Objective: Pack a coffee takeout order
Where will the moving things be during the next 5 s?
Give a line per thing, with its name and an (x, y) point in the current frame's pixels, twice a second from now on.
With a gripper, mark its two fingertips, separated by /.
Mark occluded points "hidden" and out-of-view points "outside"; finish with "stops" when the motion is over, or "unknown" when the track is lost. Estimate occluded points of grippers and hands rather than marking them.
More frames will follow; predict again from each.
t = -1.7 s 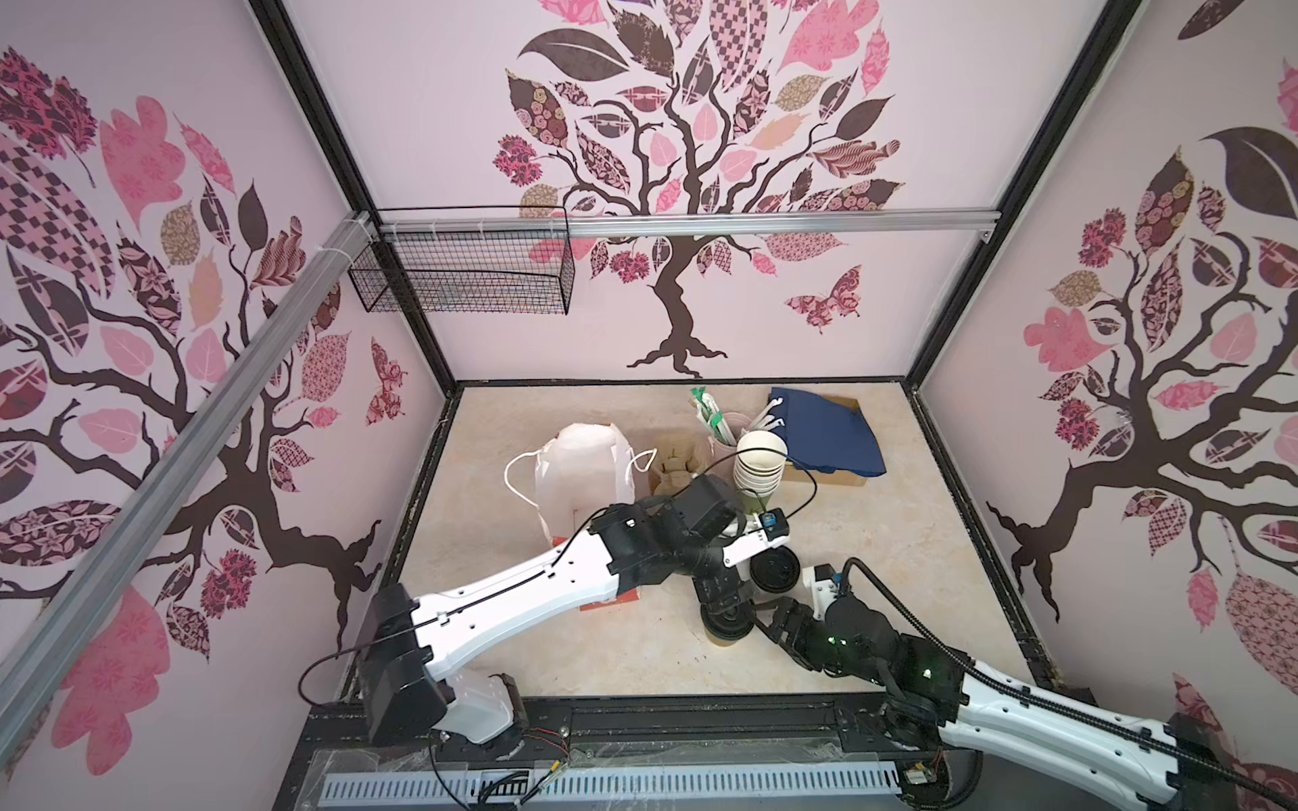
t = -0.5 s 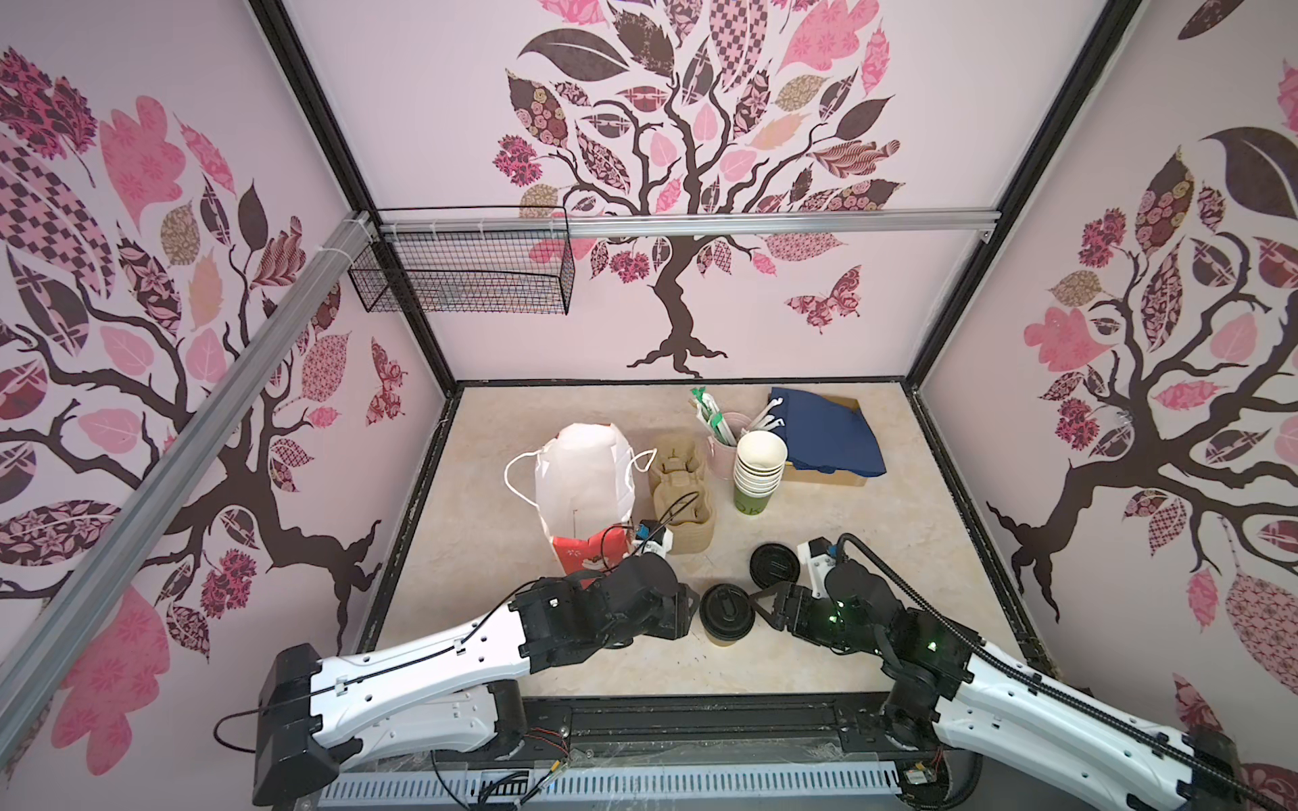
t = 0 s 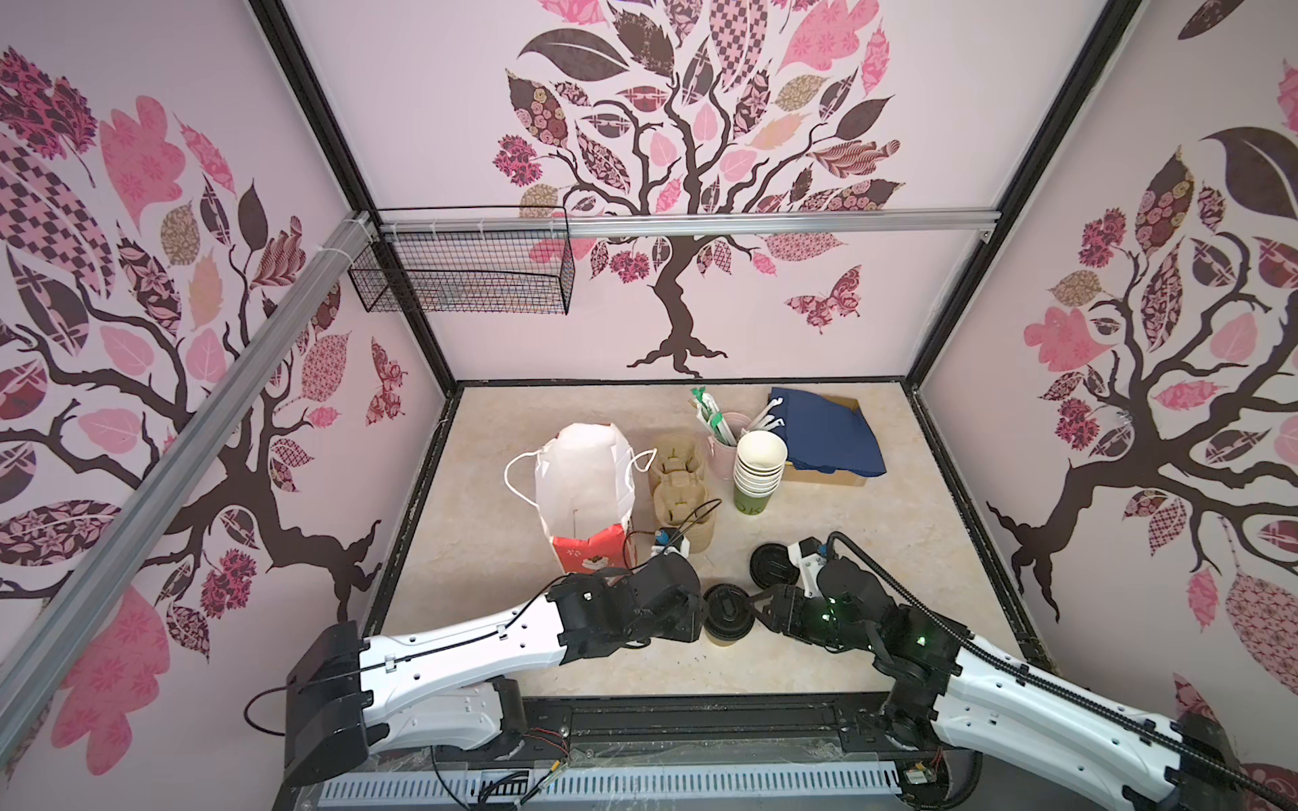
robot's right gripper: (743, 600)/(759, 605) (743, 598)/(756, 603) (742, 601)/(753, 605) (741, 601)/(751, 605) (741, 603)/(750, 606) (741, 602)/(752, 606) (745, 600)/(759, 603) (747, 614)/(758, 615) (741, 630)/(756, 631) stops

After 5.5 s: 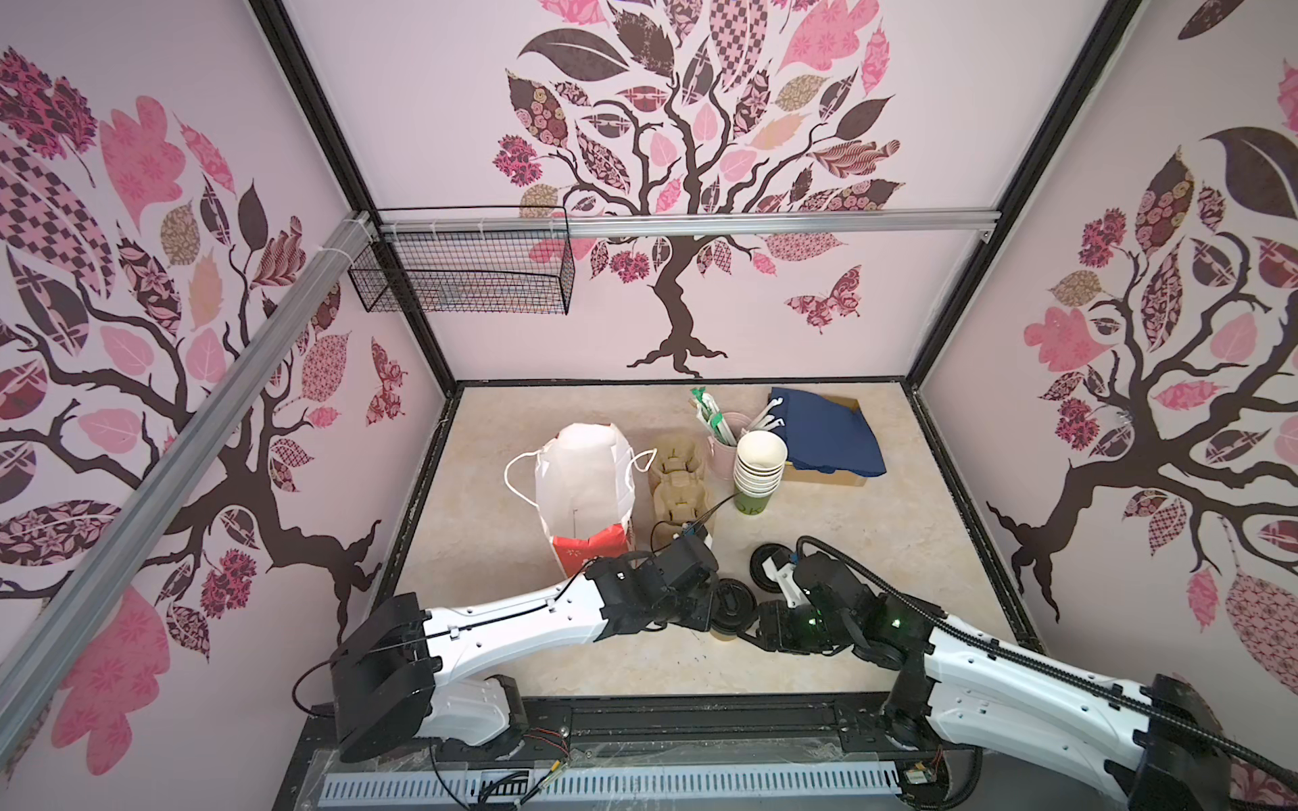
robot's left gripper: (702, 604)/(717, 608) (703, 603)/(718, 607) (704, 603)/(719, 607) (701, 604)/(721, 611) (703, 592)/(724, 599) (702, 593)/(727, 599) (705, 592)/(729, 598) (710, 585)/(736, 592) (705, 577)/(731, 583) (699, 580)/(724, 584) (695, 585)/(716, 589)
robot's right gripper: (735, 627)/(753, 629) (739, 624)/(757, 625) (747, 594)/(764, 596) (741, 587)/(758, 588) (737, 589)/(756, 589) (737, 597)/(760, 597) (738, 601)/(763, 603) (736, 595)/(765, 597) (732, 591)/(762, 595) (732, 593)/(764, 596) (751, 593)/(779, 597)

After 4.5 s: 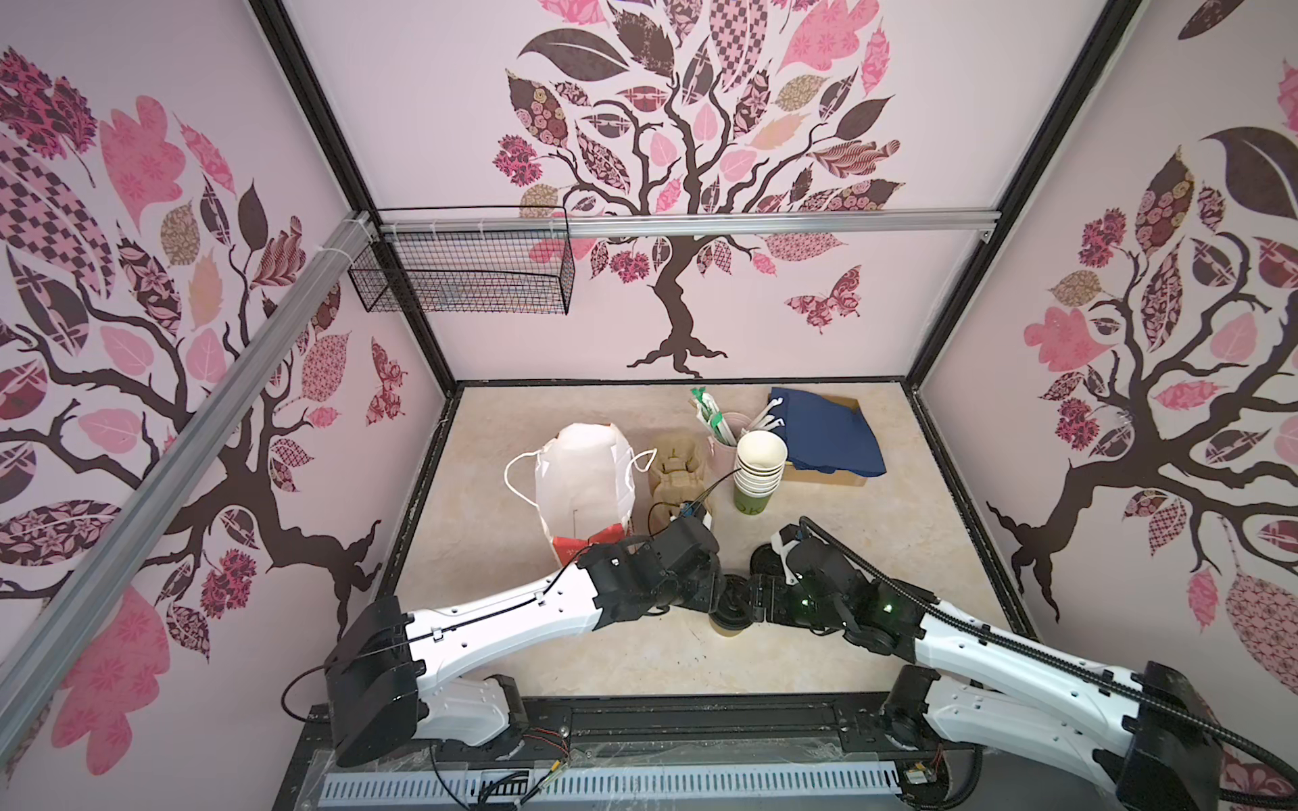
robot's left gripper: (699, 580)/(724, 584) (695, 585)/(716, 589) (698, 589)/(719, 593) (699, 592)/(718, 596) (701, 592)/(719, 595) (698, 591)/(719, 595) (691, 584)/(720, 592) (673, 588)/(700, 595) (677, 604)/(703, 609) stops
robot's right gripper: (732, 593)/(764, 596) (751, 593)/(779, 597) (755, 609)/(780, 614) (748, 612)/(772, 617) (746, 611)/(770, 616) (748, 609)/(776, 614) (740, 599)/(775, 602) (729, 601)/(765, 604) stops

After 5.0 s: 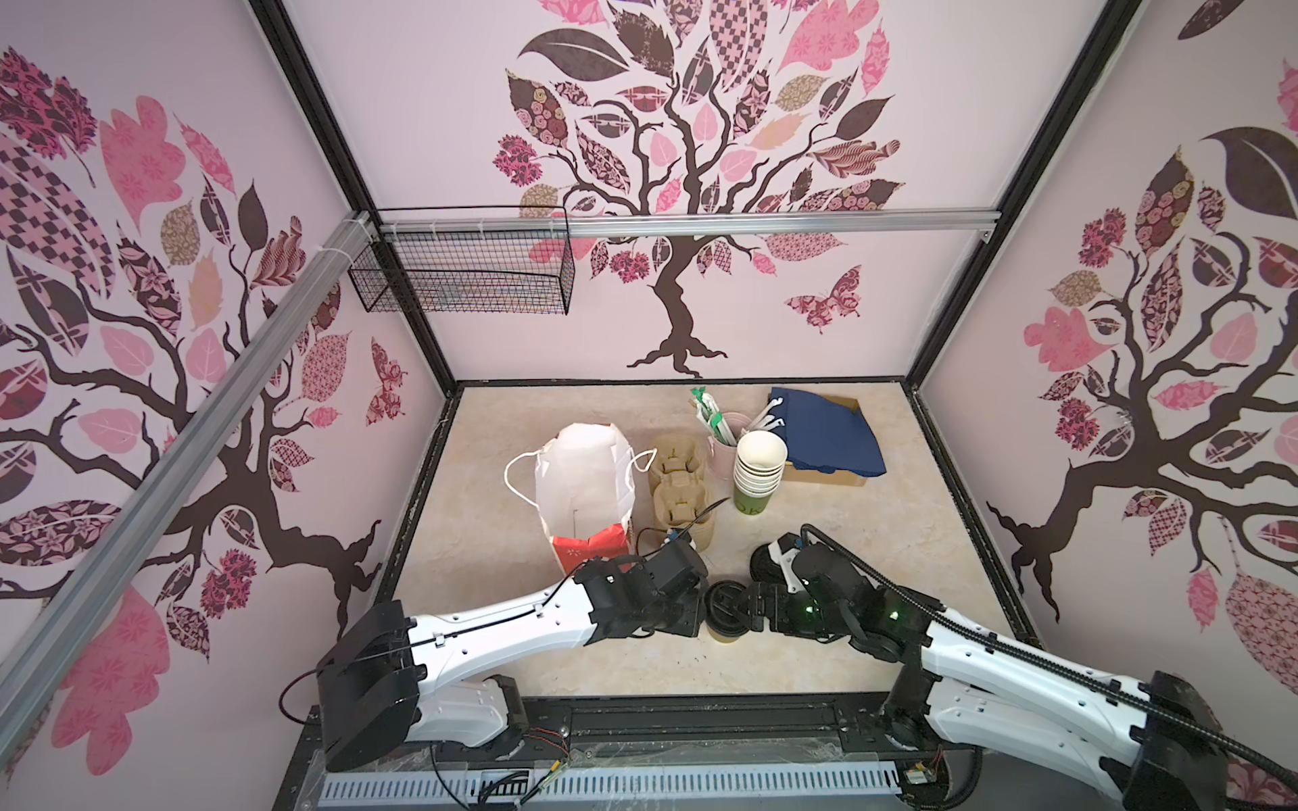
robot's left gripper: (682, 610)/(705, 614) (679, 618)/(700, 622) (684, 607)/(707, 611) (691, 609)/(713, 612) (695, 606)/(716, 609) (698, 604)/(718, 607) (693, 606)/(716, 611) (691, 591)/(719, 598) (701, 595)/(736, 605) stops
robot's right gripper: (728, 604)/(762, 608) (729, 606)/(763, 610) (730, 603)/(765, 607) (734, 600)/(769, 605) (735, 600)/(769, 606) (735, 599)/(769, 605) (737, 600)/(771, 606) (752, 590)/(786, 597) (770, 619)/(805, 626) (758, 622)/(791, 629) (756, 621)/(790, 628)

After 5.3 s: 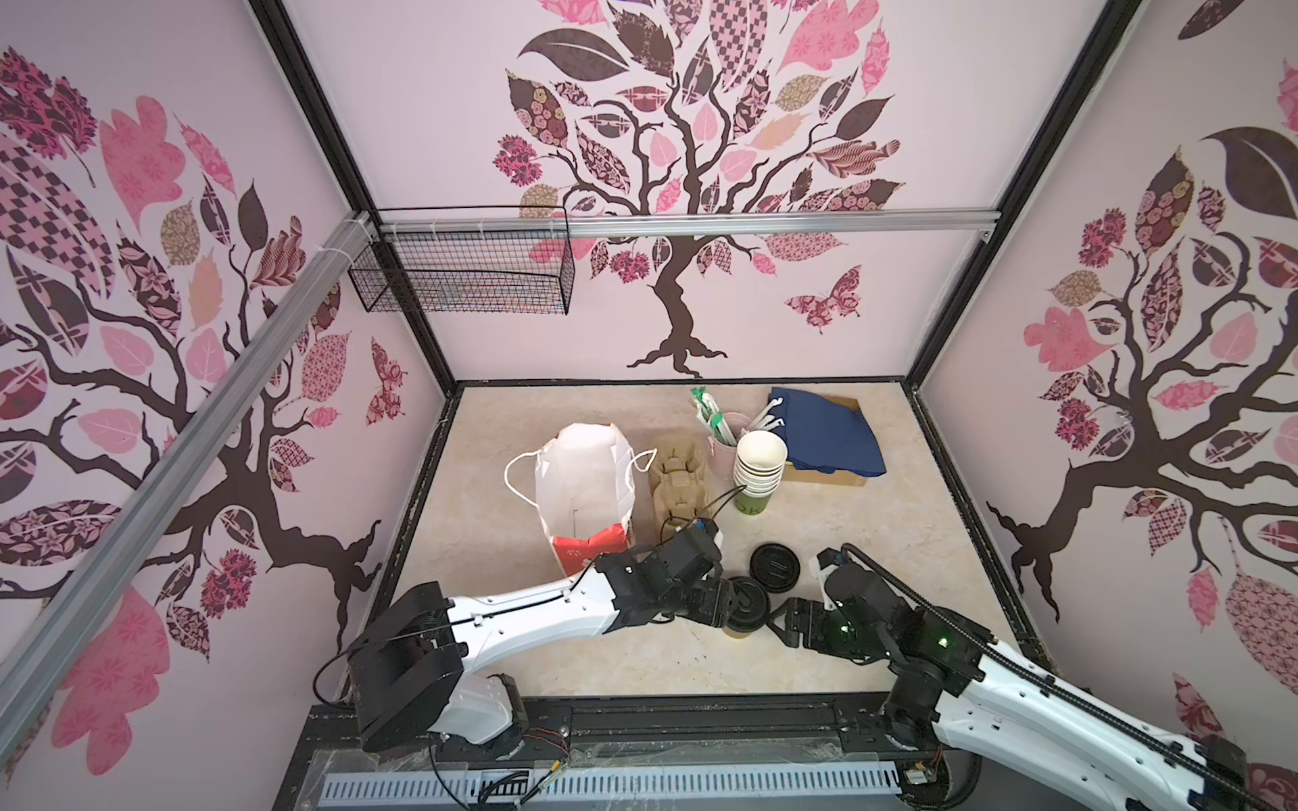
robot's left gripper: (706, 596)/(736, 604) (706, 593)/(741, 604) (713, 559)/(751, 573) (610, 451)/(664, 470) (433, 471)/(495, 452) (425, 578)/(472, 542) stops
robot's right gripper: (764, 617)/(798, 623) (777, 597)/(813, 601) (777, 599)/(815, 602) (769, 591)/(810, 592) (755, 580)/(798, 576) (733, 583)/(778, 569) (719, 607)/(765, 583) stops

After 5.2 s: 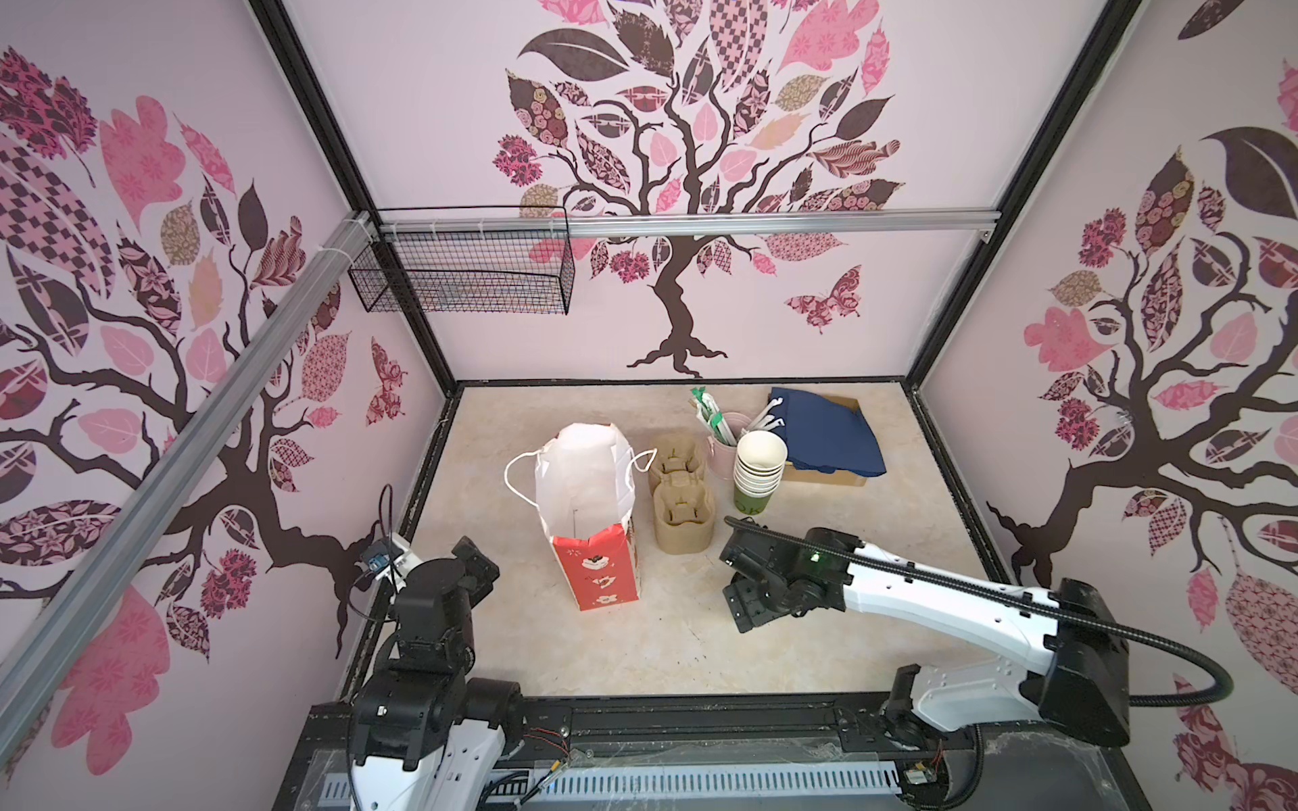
brown paper coffee cup with black lid: (755, 602) (807, 533) (815, 505) stops
robot's left gripper: (426, 576)/(469, 539) (424, 577)/(468, 540) (425, 577)/(468, 541) (429, 577)/(472, 541) (433, 576)/(476, 540) (448, 571)/(493, 539) stops
robot's right gripper: (731, 606)/(775, 586) (791, 529)/(839, 526) (796, 501)/(841, 502) (795, 503)/(840, 506) (796, 505)/(844, 507) (800, 496)/(849, 498) (801, 488)/(850, 490) (784, 479)/(831, 474) (713, 501)/(749, 491) (684, 492)/(715, 484) (690, 495)/(714, 488)

